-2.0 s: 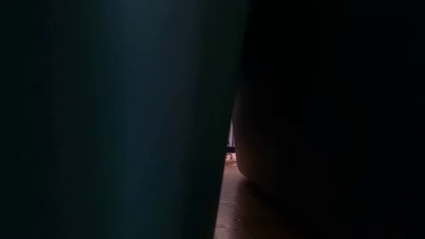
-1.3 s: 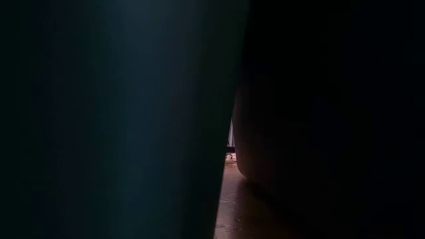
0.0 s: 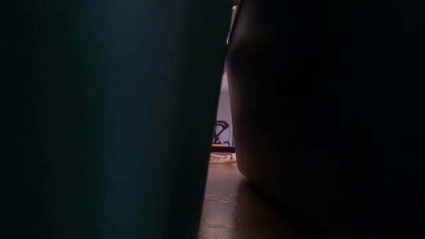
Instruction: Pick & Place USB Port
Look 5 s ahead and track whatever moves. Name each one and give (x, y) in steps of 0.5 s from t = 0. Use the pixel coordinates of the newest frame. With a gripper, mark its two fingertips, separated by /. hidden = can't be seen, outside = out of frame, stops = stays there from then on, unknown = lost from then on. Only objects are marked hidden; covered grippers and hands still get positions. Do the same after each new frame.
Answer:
green plastic bin: (108, 116) (100, 110) stops

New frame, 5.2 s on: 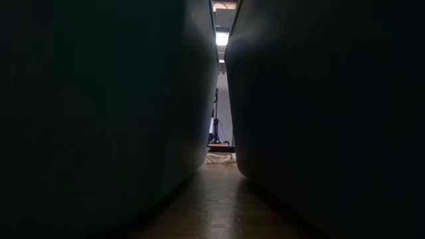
grey bundled cable: (198, 151) (213, 152) (218, 152) stops

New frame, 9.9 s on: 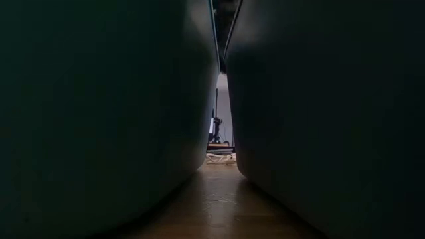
white coiled cable: (223, 159) (223, 159) (223, 159) (223, 159) (224, 151) (225, 119) hidden hidden hidden hidden hidden
black gripper: outside outside (220, 133)/(240, 129) (221, 155)/(237, 151) (226, 148)/(237, 146) (232, 114)/(242, 112) outside outside outside outside outside

